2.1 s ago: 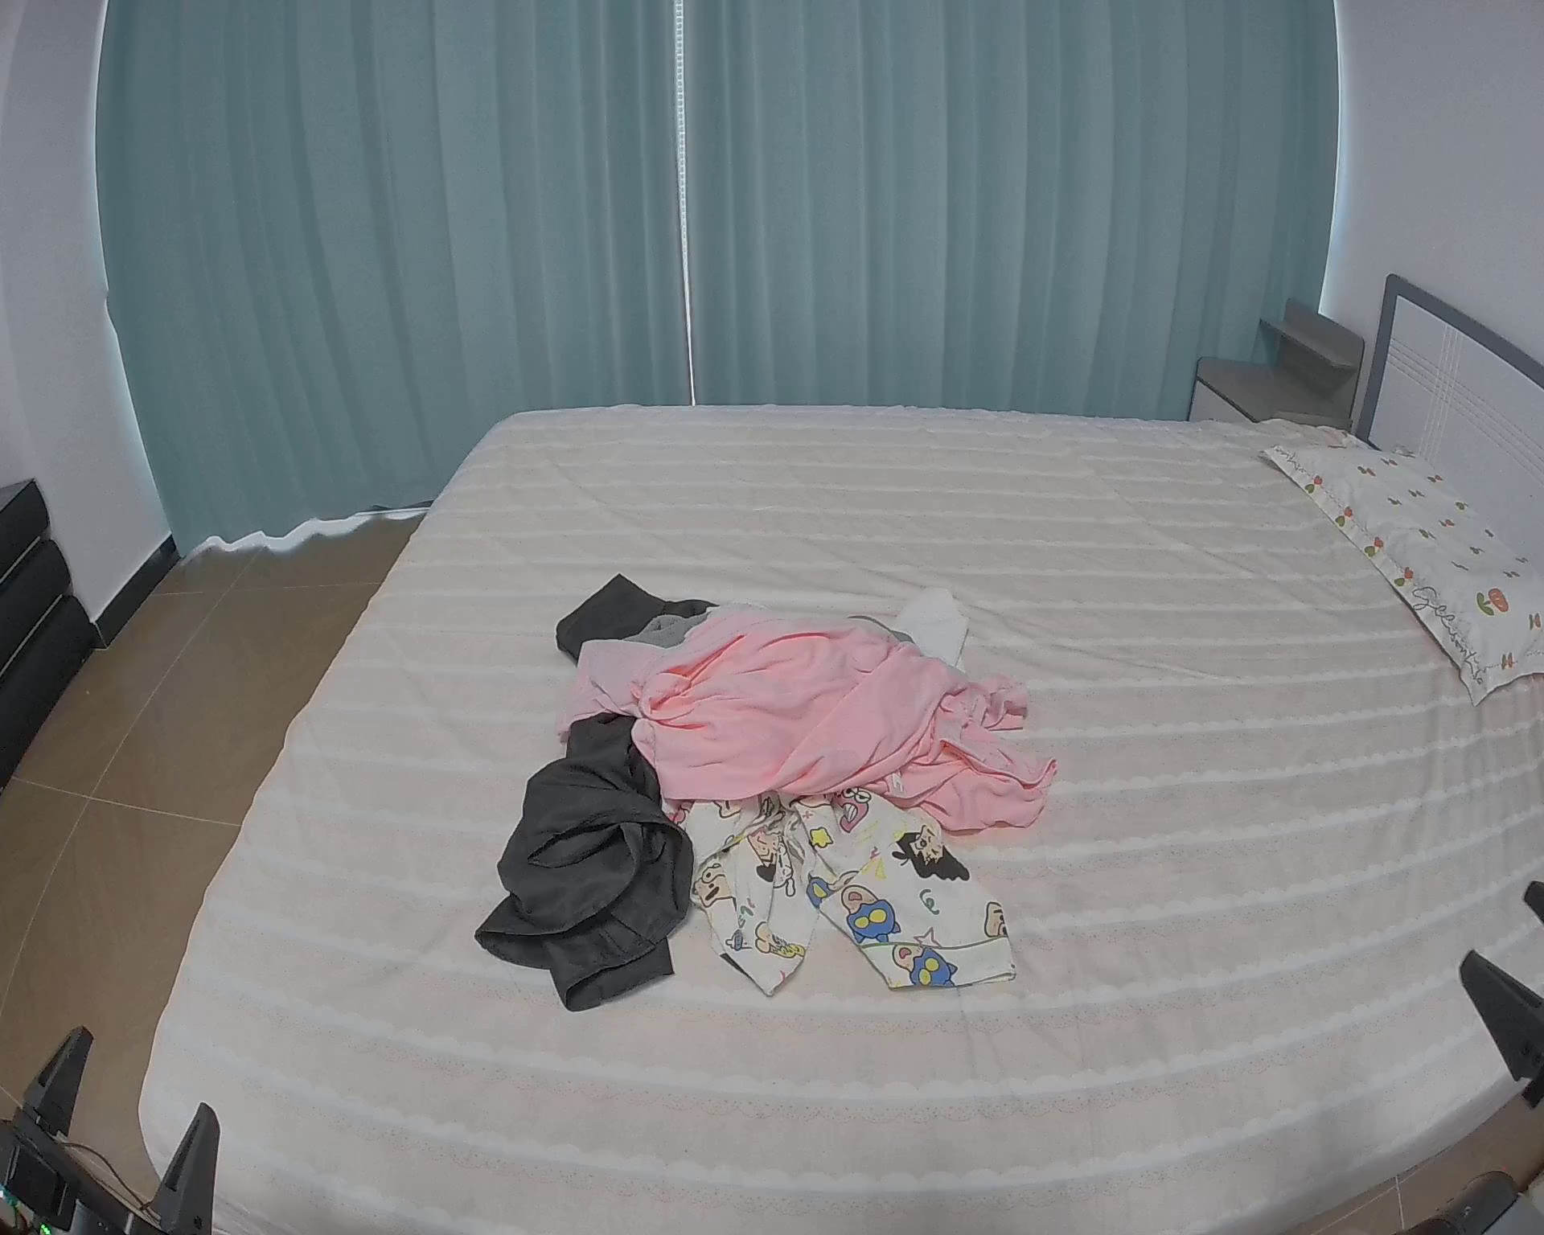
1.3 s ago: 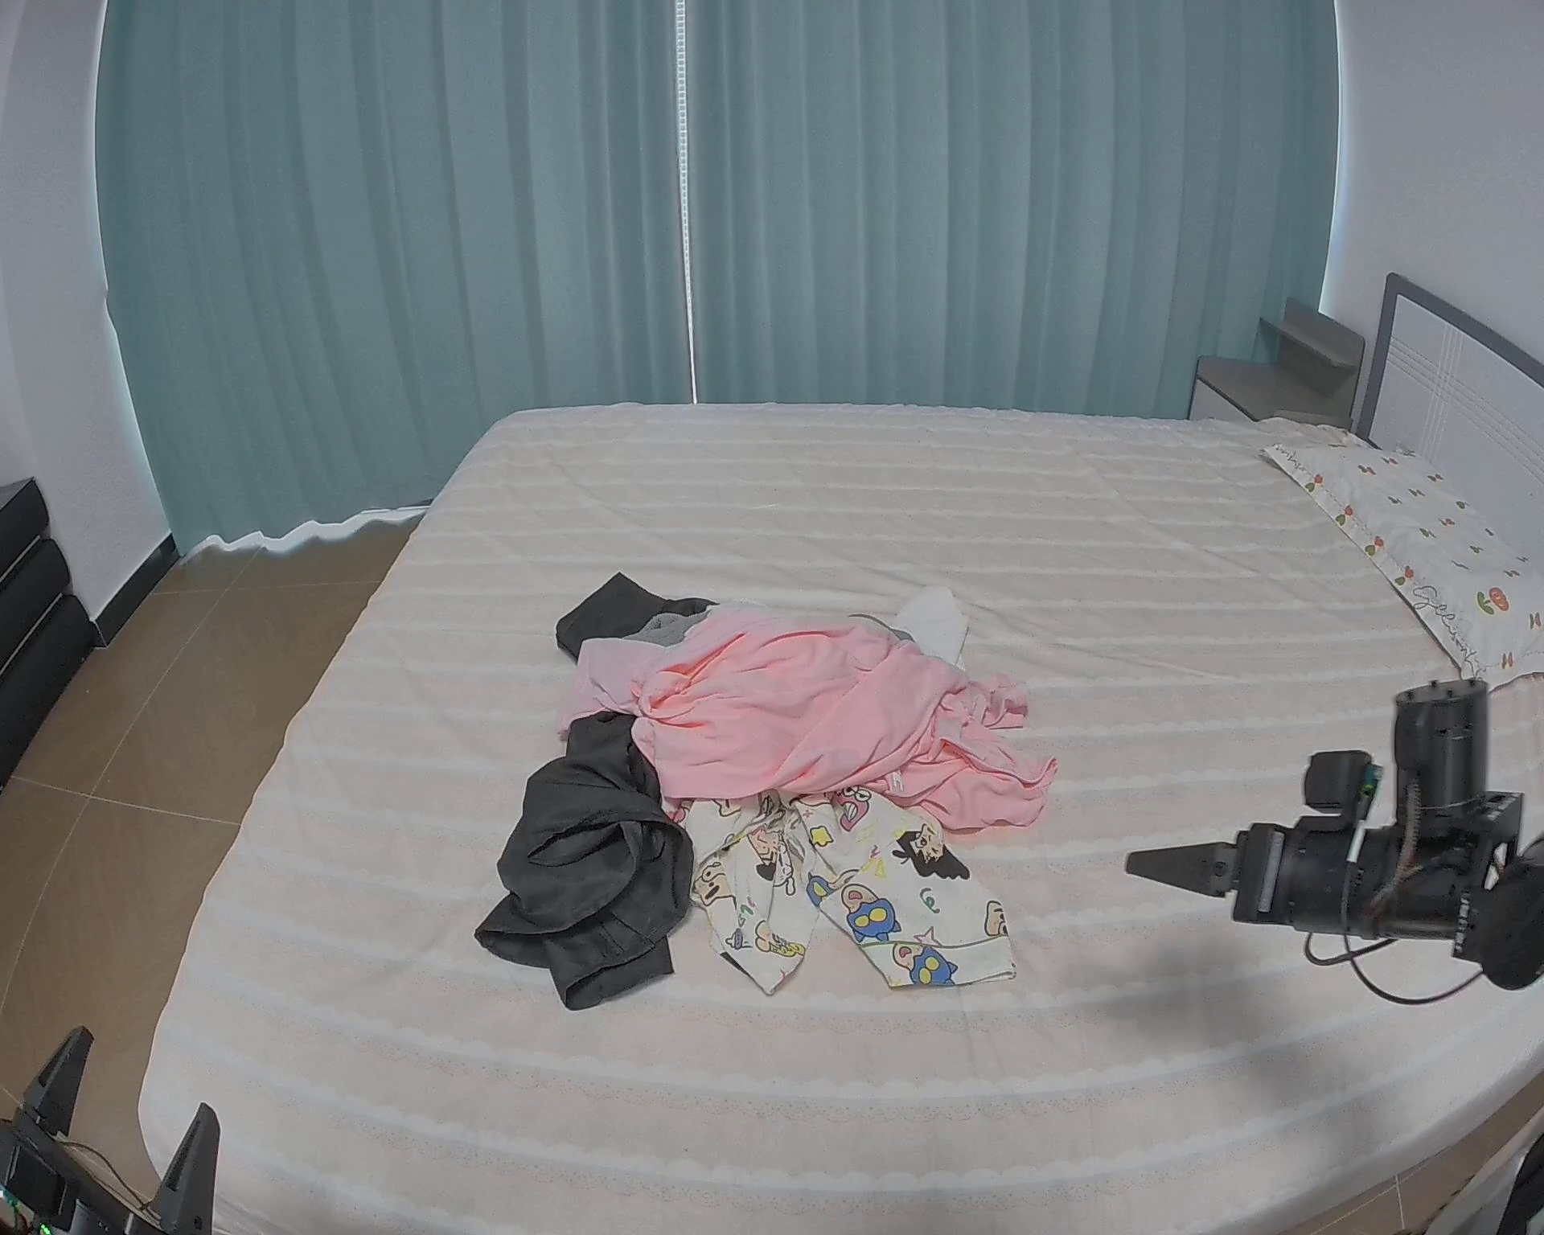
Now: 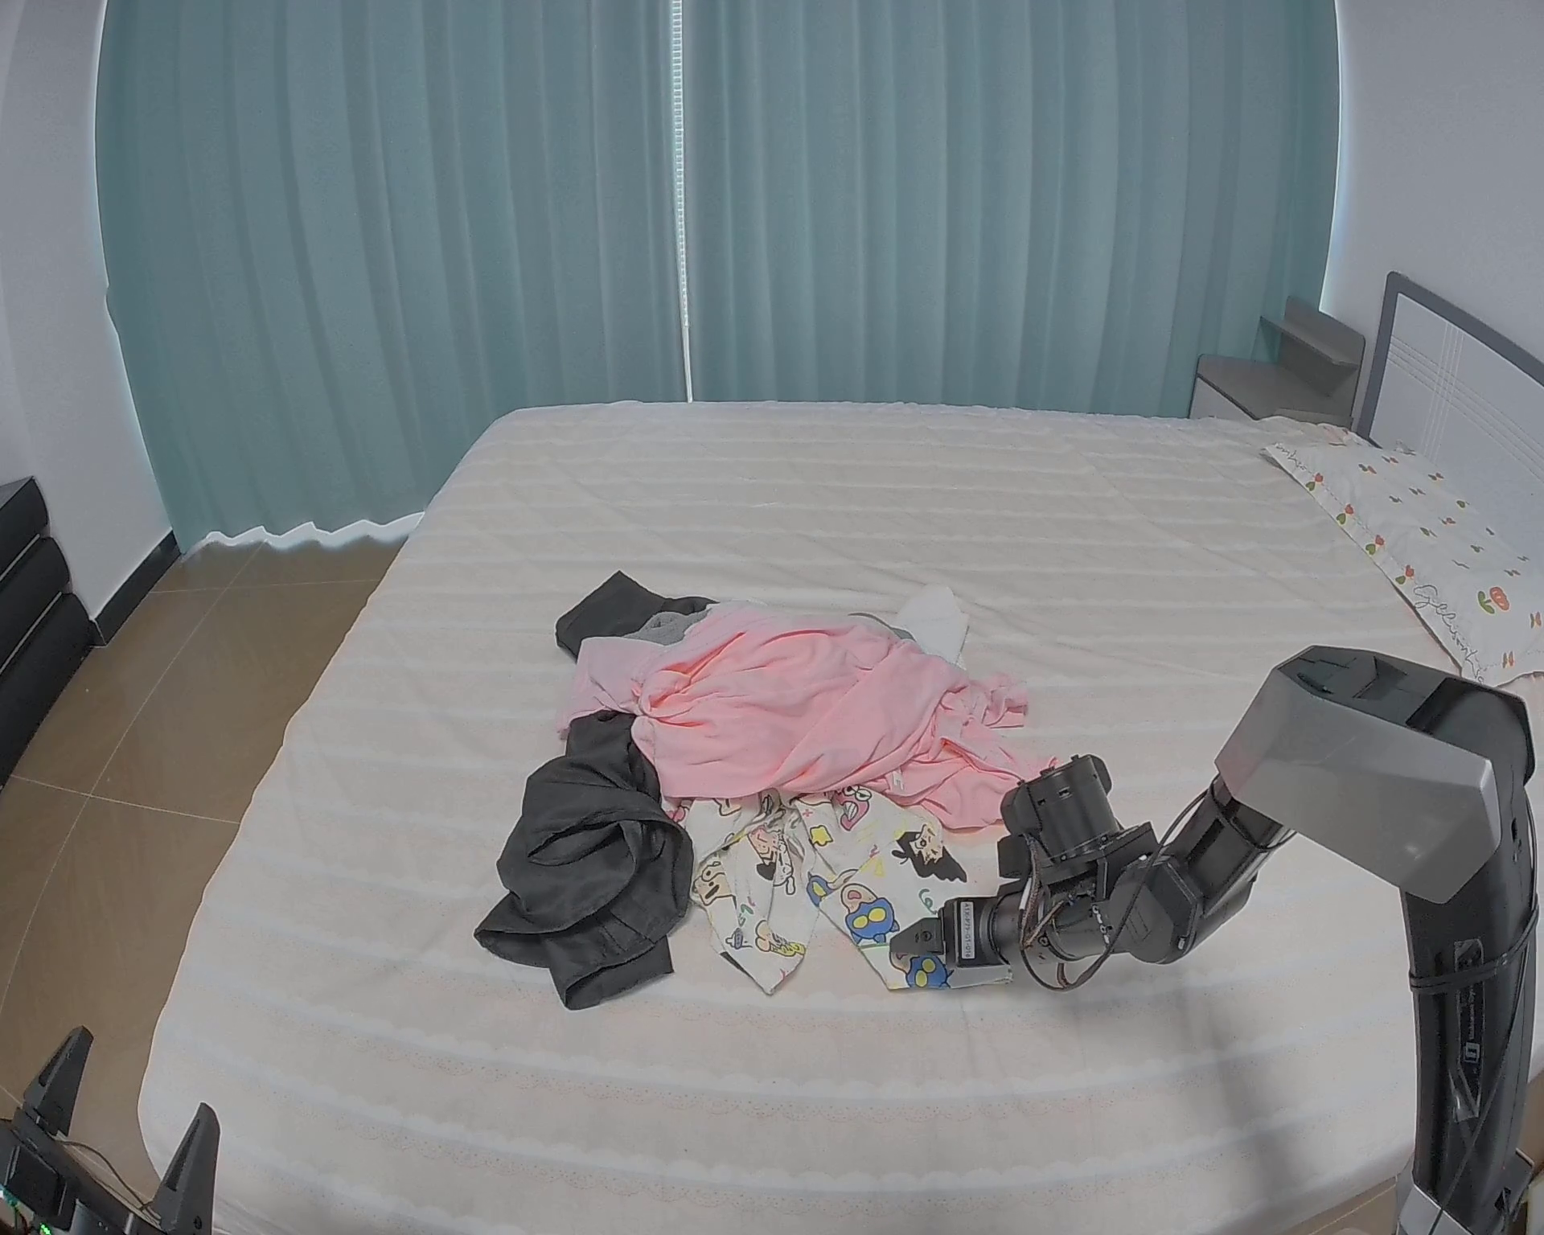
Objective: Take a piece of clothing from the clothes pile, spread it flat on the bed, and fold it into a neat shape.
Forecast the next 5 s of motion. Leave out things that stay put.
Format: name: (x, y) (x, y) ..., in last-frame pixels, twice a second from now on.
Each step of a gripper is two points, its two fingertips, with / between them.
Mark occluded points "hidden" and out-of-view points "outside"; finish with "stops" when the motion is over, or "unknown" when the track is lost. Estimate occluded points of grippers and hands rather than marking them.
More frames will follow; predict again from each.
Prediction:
cartoon-print pajama shirt: (837, 864) (836, 864) (836, 864) (841, 857) (868, 842) (921, 832) (929, 787) (918, 725) (909, 703) stops
robot's left gripper: (90, 1034)/(205, 1106) (90, 1034)/(205, 1106) (90, 1034)/(205, 1106) (90, 1034)/(205, 1106) (86, 1030)/(207, 1108) (45, 947)/(143, 1061) (249, 826)/(347, 958) (619, 801)/(756, 893) (740, 890)/(880, 958) (662, 918)/(784, 988) (732, 954)/(835, 1023)
robot's right gripper: (894, 945)/(992, 941) (901, 964)/(944, 958) (942, 956)/(949, 955) (991, 950)/(997, 949) (1100, 862)/(1105, 860) (1156, 732)/(1159, 730) (1101, 547)/(1103, 547) (1014, 335)/(1019, 340) (957, 307)/(963, 313) (965, 340)/(971, 345) (972, 329)/(978, 334)

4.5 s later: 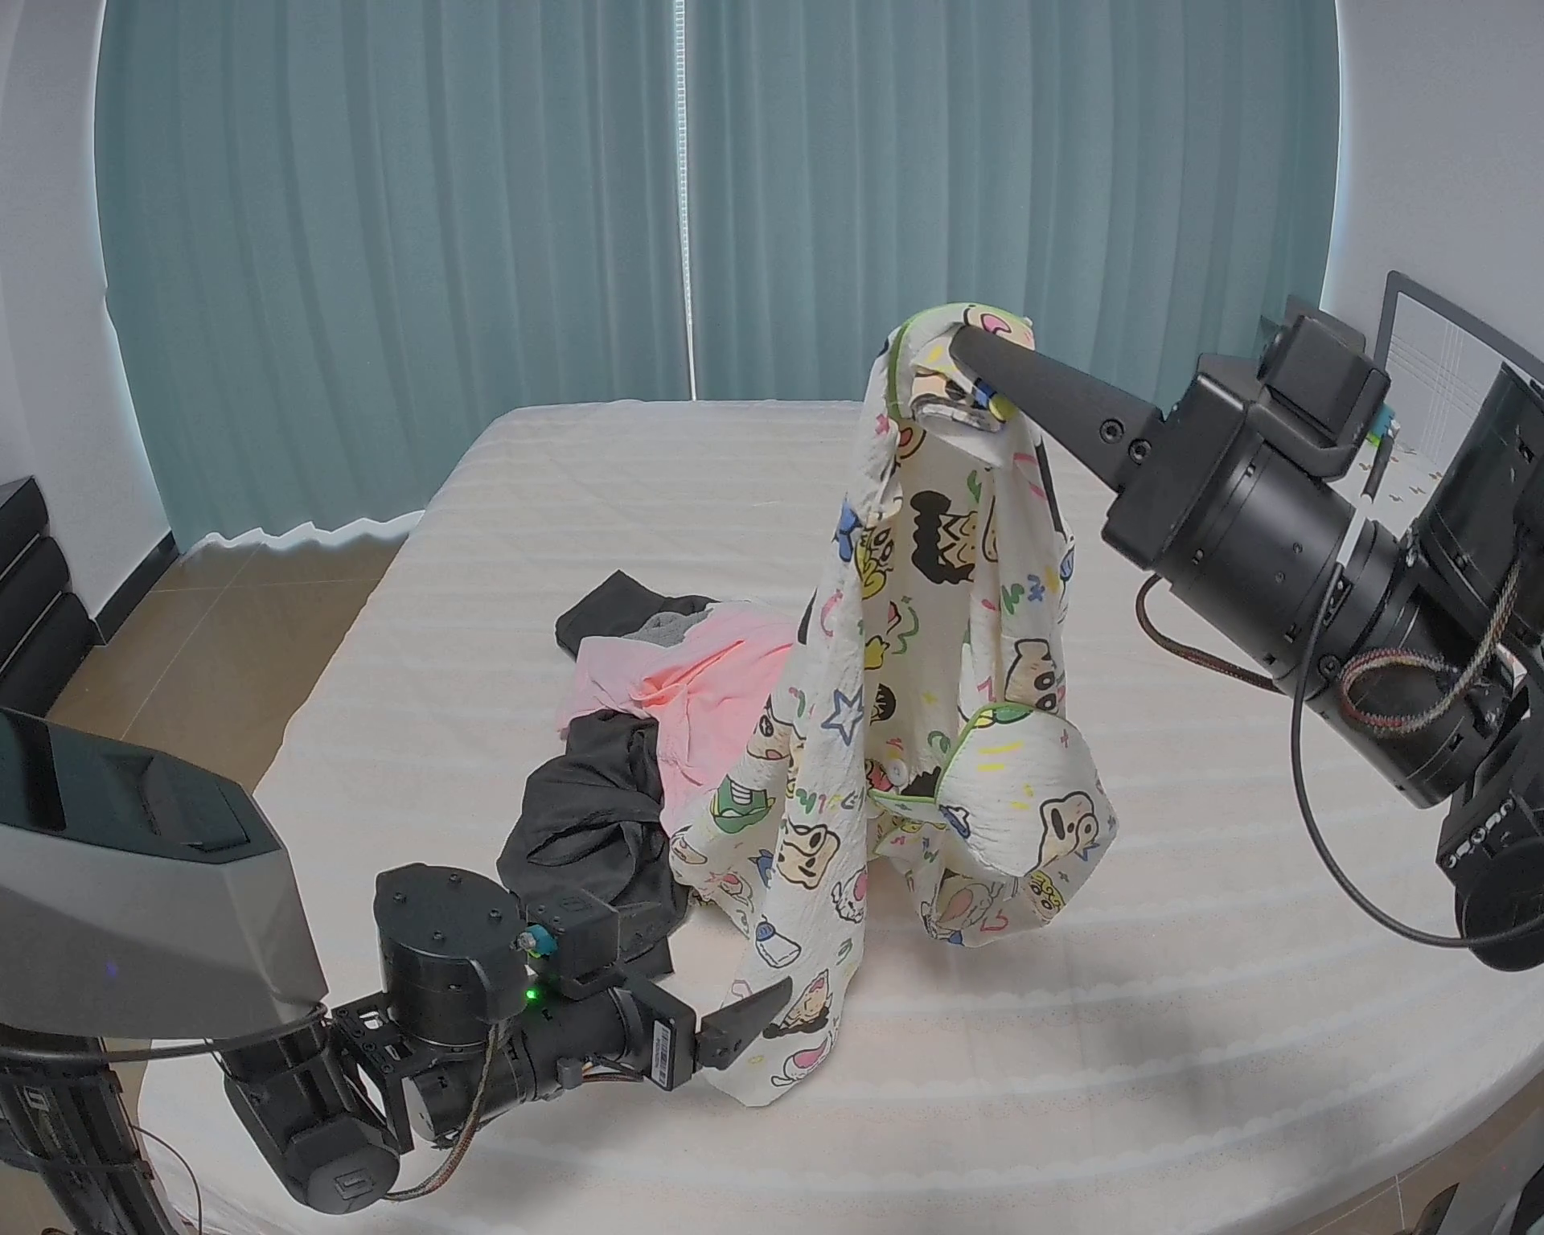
cartoon-print pajama shirt: (905, 709) (905, 709) (905, 709) (948, 779) (905, 772) (868, 707) (832, 642) (839, 642) (854, 649) (868, 671) (871, 678)
robot's left gripper: (662, 918)/(784, 988) (732, 954)/(835, 1023) (771, 1024)/(793, 1037) (683, 928)/(688, 930) (490, 668)/(497, 667) (376, 374)/(383, 371) (350, 438)/(357, 435) (353, 489)/(360, 486) (367, 489)/(374, 485) (393, 492)/(399, 488) (402, 488)/(408, 484)
robot's right gripper: (965, 340)/(971, 345) (972, 329)/(978, 334) (986, 334)/(991, 339) (1107, 469)/(1111, 472) (1211, 537)/(1215, 540) (1304, 236)/(1308, 243) (1293, 379)/(1298, 384) (1298, 383)/(1302, 389) (1332, 364)/(1336, 370) (1340, 369)/(1344, 375) (1342, 373)/(1345, 379)

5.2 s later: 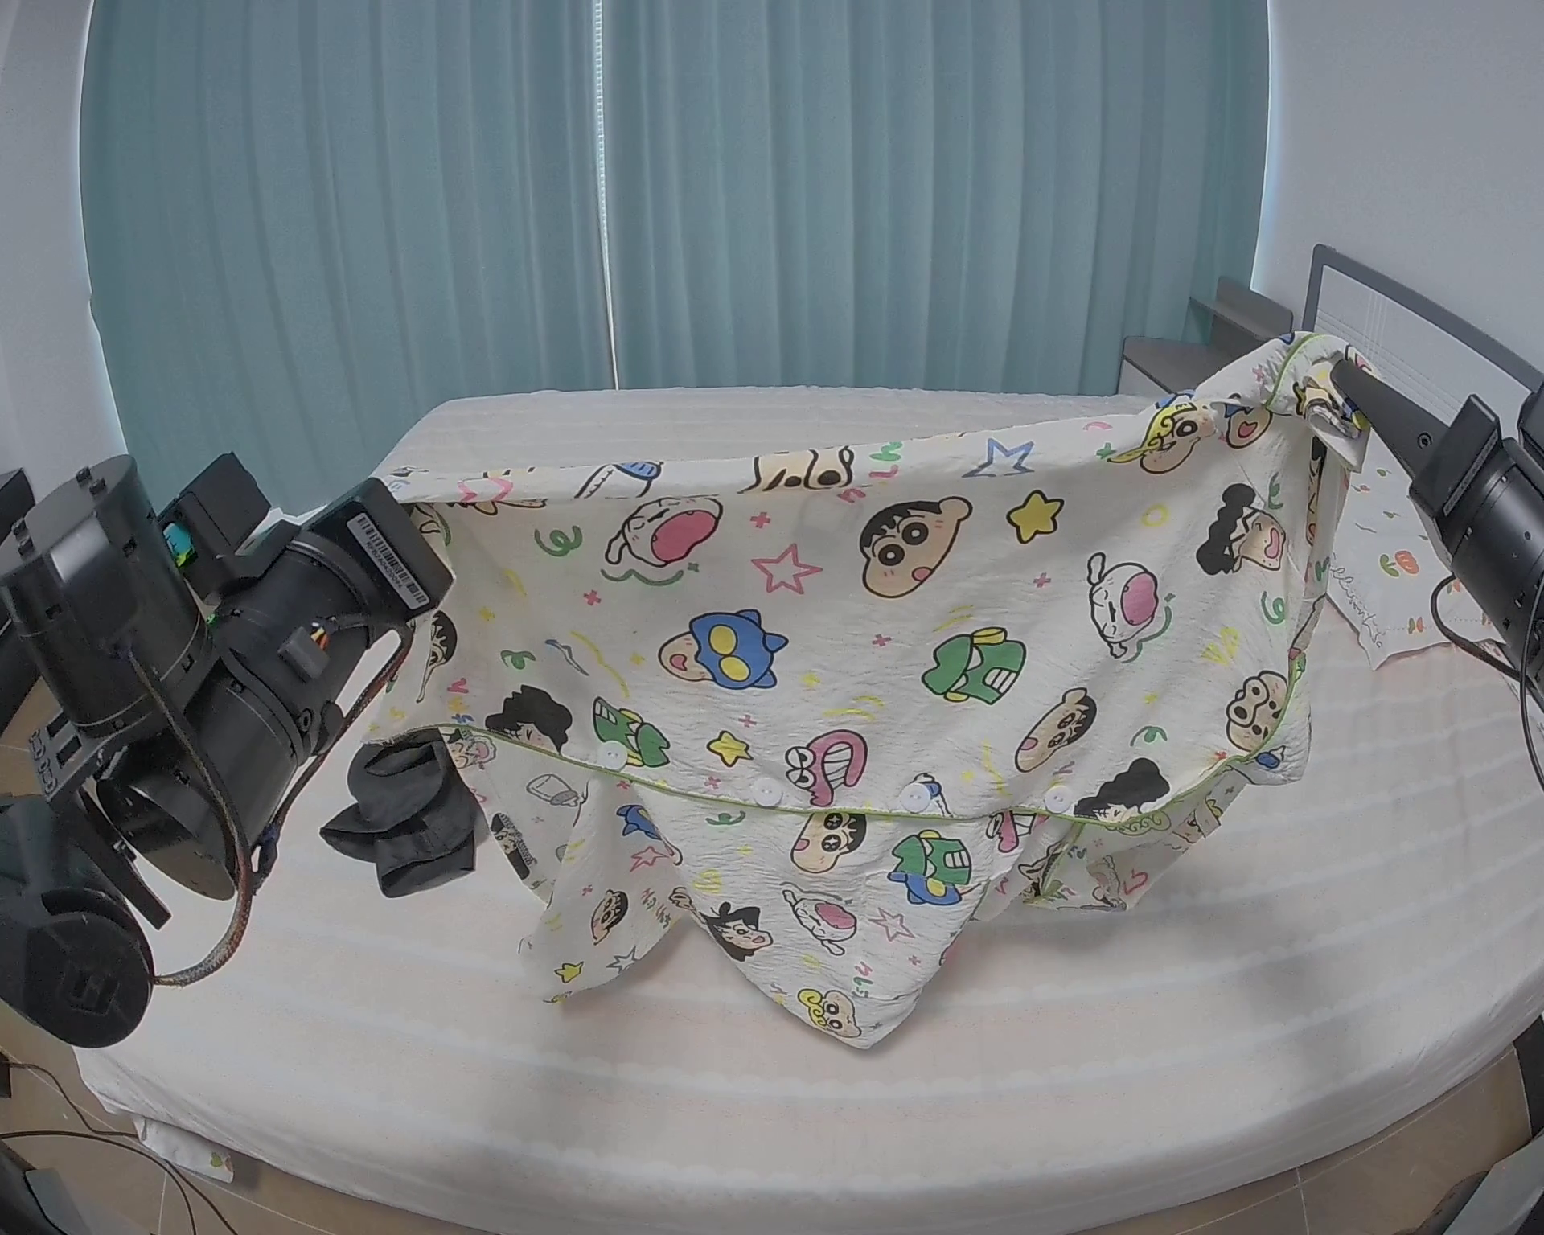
cartoon-print pajama shirt: (873, 678) (881, 683) (881, 683) (884, 686) (887, 689) (894, 680) (886, 718) (876, 764) (877, 800) (892, 861) (887, 882)
robot's left gripper: (403, 488)/(410, 484) (415, 496)/(422, 493) (417, 501)/(424, 497) (420, 504)/(427, 500) (411, 532)/(417, 528) (369, 544)/(376, 541) (229, 513)/(235, 509) (172, 544)/(177, 541) (210, 645)/(216, 643) (300, 676)/(307, 675) (366, 647)/(373, 645)
robot's right gripper: (1342, 373)/(1346, 379) (1344, 370)/(1348, 375) (1344, 374)/(1347, 379) (1350, 376)/(1353, 381) (1358, 396)/(1362, 401) (1430, 401)/(1431, 406) (1539, 429)/(1537, 432) outside outside (1432, 529)/(1433, 531) (1358, 519)/(1361, 521)

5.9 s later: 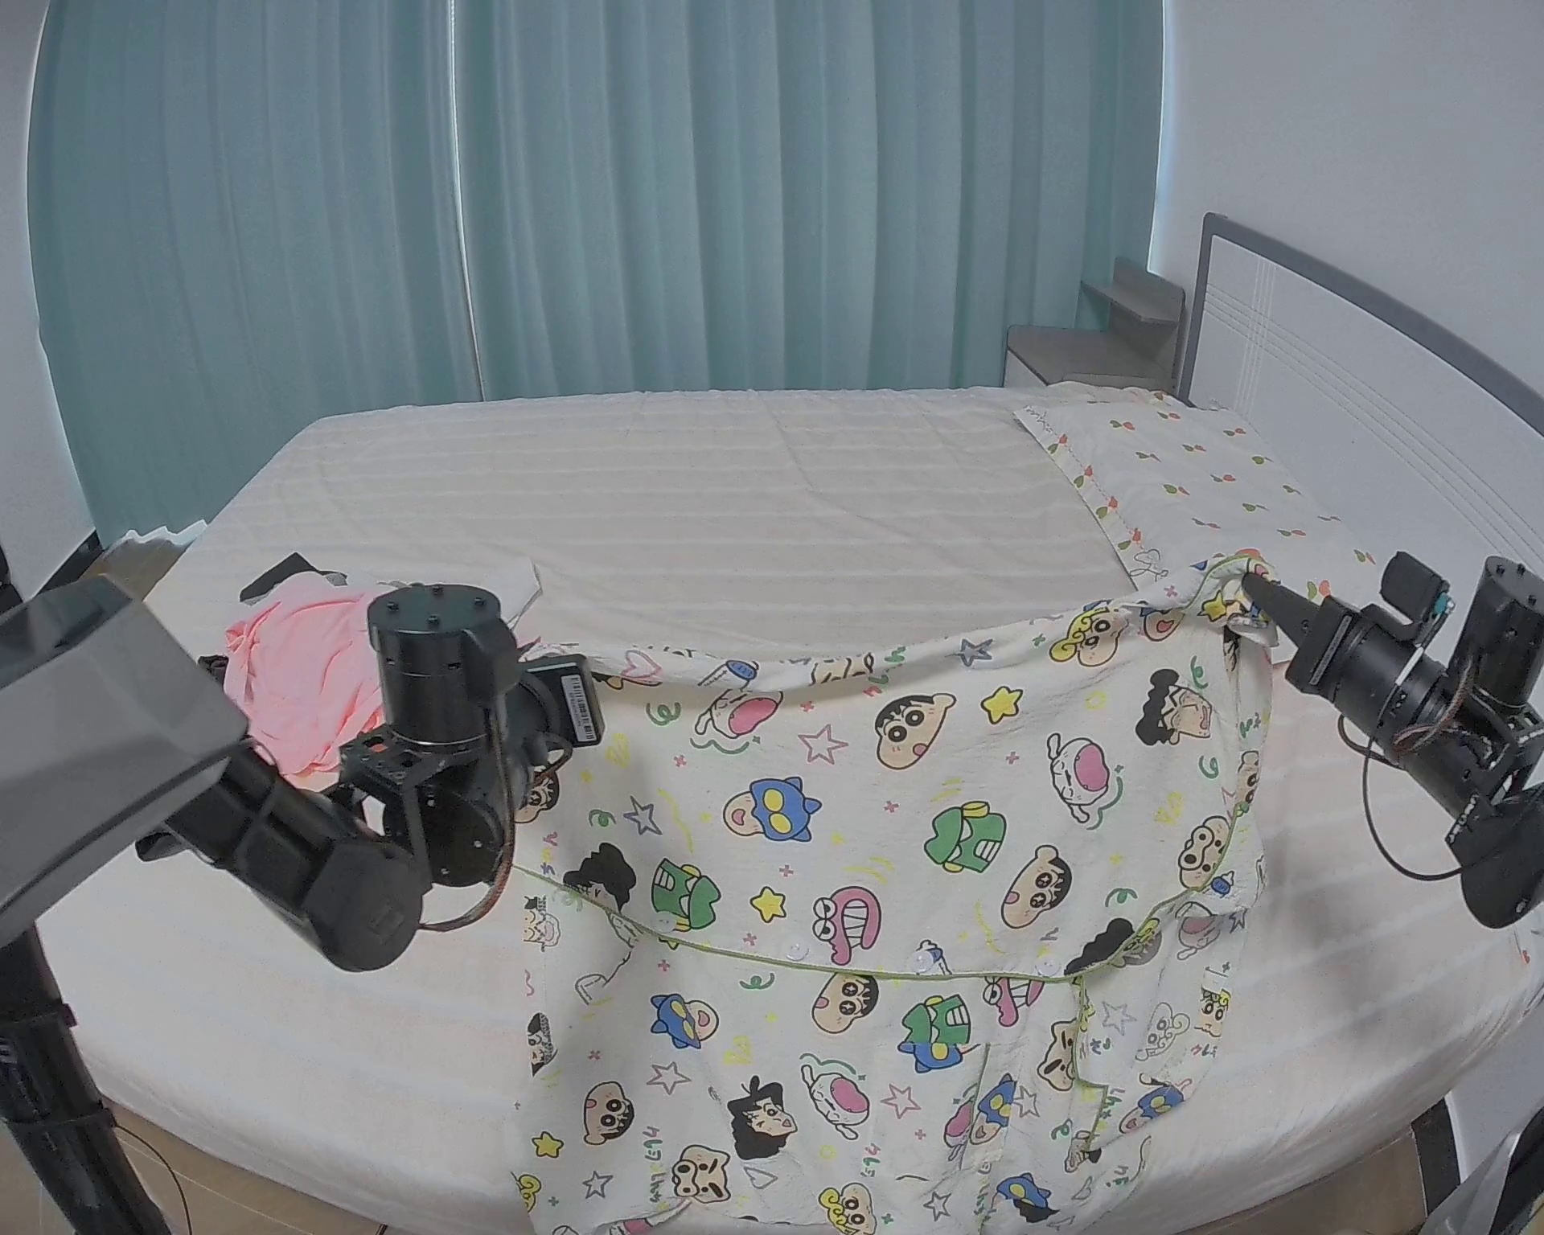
cartoon-print pajama shirt: (878, 921) (866, 953) (861, 989) (861, 984) (861, 984) (861, 984) (861, 984) (861, 984) (861, 984) (876, 988) (891, 992)
robot's left gripper: (541, 659)/(547, 658) (591, 697)/(597, 696) (536, 731)/(627, 715) (473, 747)/(564, 718) (457, 826)/(543, 767) (496, 902)/(565, 815) stops
robot's right gripper: (1242, 589)/(1246, 591) (1161, 667)/(1166, 669) (1086, 693)/(1147, 724) (1176, 684)/(1225, 742) (1200, 827)/(1251, 866) (1168, 984)/(1225, 980) (1139, 1005)/(1201, 1003) (1156, 1005)/(1180, 1004) (1184, 989)/(1187, 989) (1237, 946)/(1240, 946) (1282, 906)/(1285, 906)

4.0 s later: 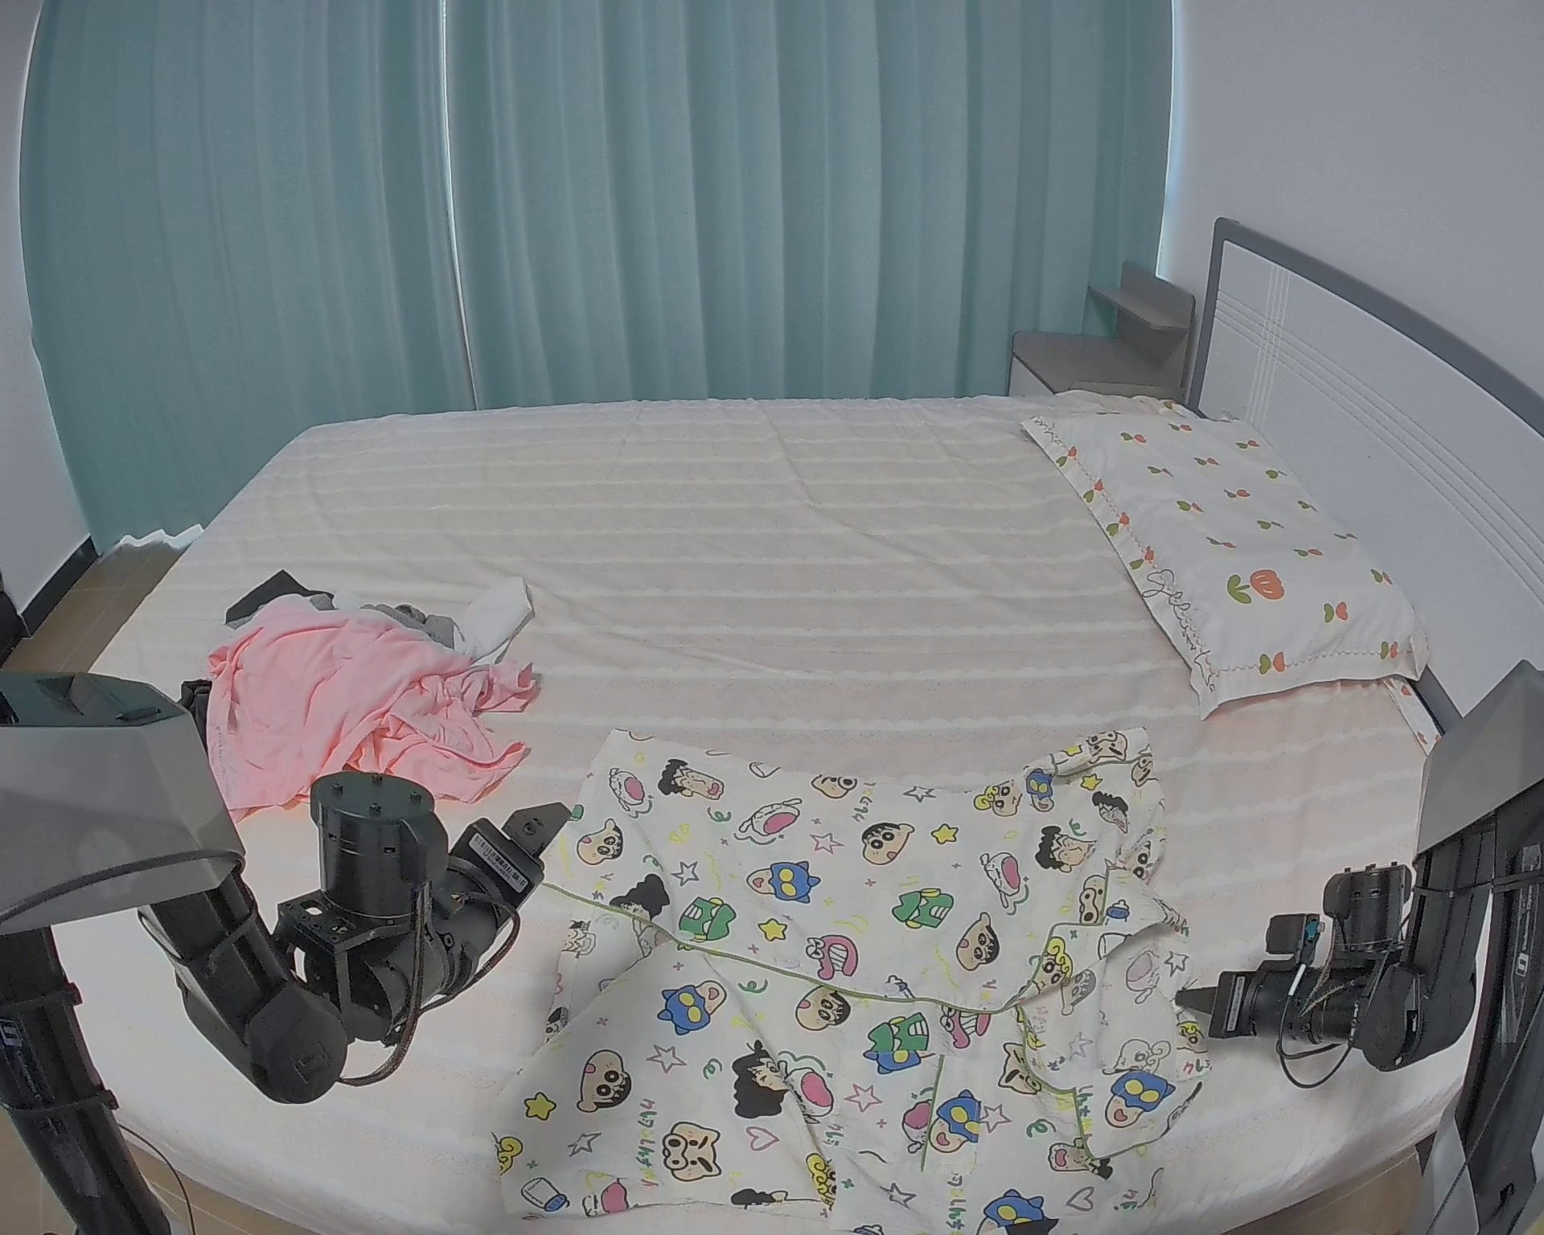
cartoon-print pajama shirt: (861, 984) (876, 988) (891, 992) (898, 994) (898, 994) (902, 991) (914, 985) stops
robot's left gripper: (491, 903)/(560, 816) (490, 904)/(559, 818) (487, 908)/(559, 823) (495, 927)/(569, 846) (514, 939)/(586, 859) (513, 942)/(584, 862) (513, 943)/(584, 865) (514, 946)/(586, 868) (526, 1053)/(626, 1016) (514, 1098)/(626, 1082) (577, 1066)/(684, 1038)
robot's right gripper: (1184, 989)/(1187, 989) (1237, 946)/(1240, 946) (1282, 906)/(1285, 906) (1295, 900)/(1298, 901) (1247, 901)/(1305, 915) (1239, 905)/(1264, 911) (1294, 865)/(1296, 866) (1310, 845)/(1313, 846) (1265, 835)/(1322, 863) (1223, 873)/(1284, 896) (1221, 882)/(1282, 904)

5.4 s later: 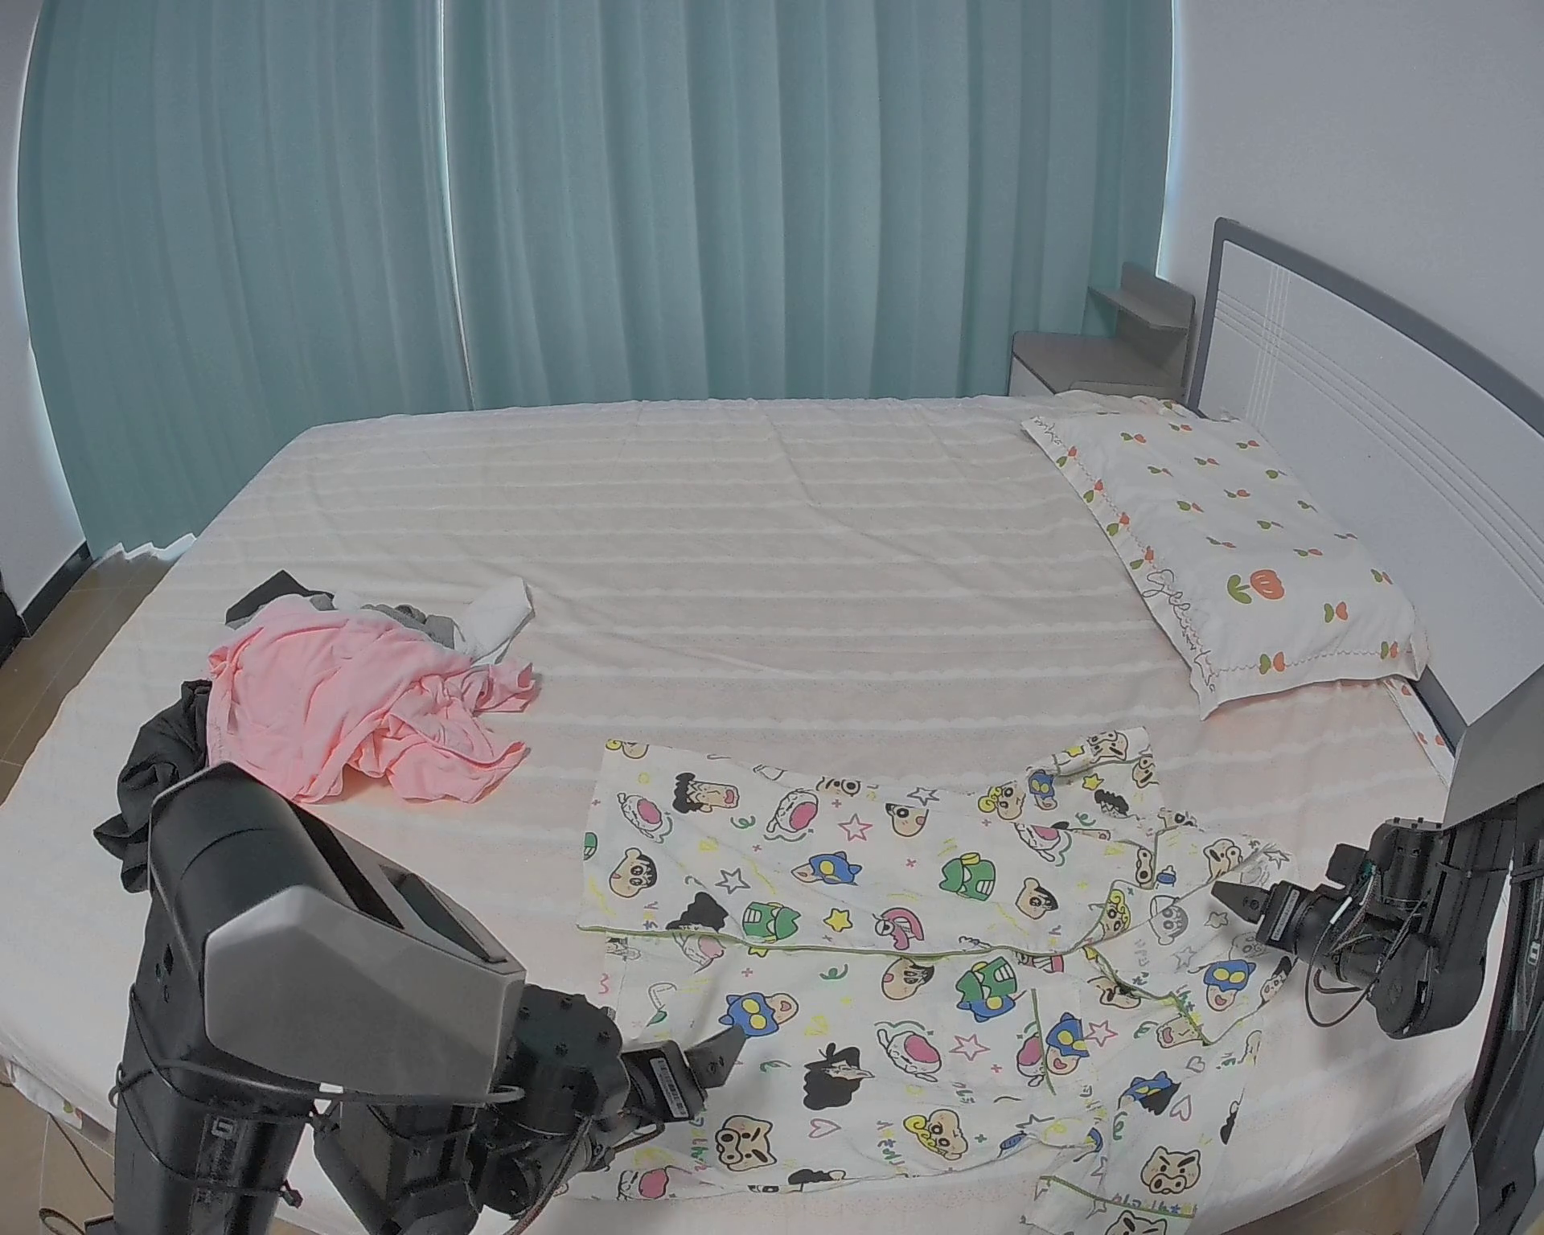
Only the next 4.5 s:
robot's left gripper: (622, 1053)/(737, 1039) (690, 1137)/(811, 1155) (693, 1195)/(813, 1225) (699, 1134)/(820, 1140) (644, 1110)/(750, 1077) (631, 1119)/(738, 1087) (647, 1078)/(754, 1049) (601, 945)/(691, 889) (524, 870)/(603, 806) (564, 964)/(655, 937)

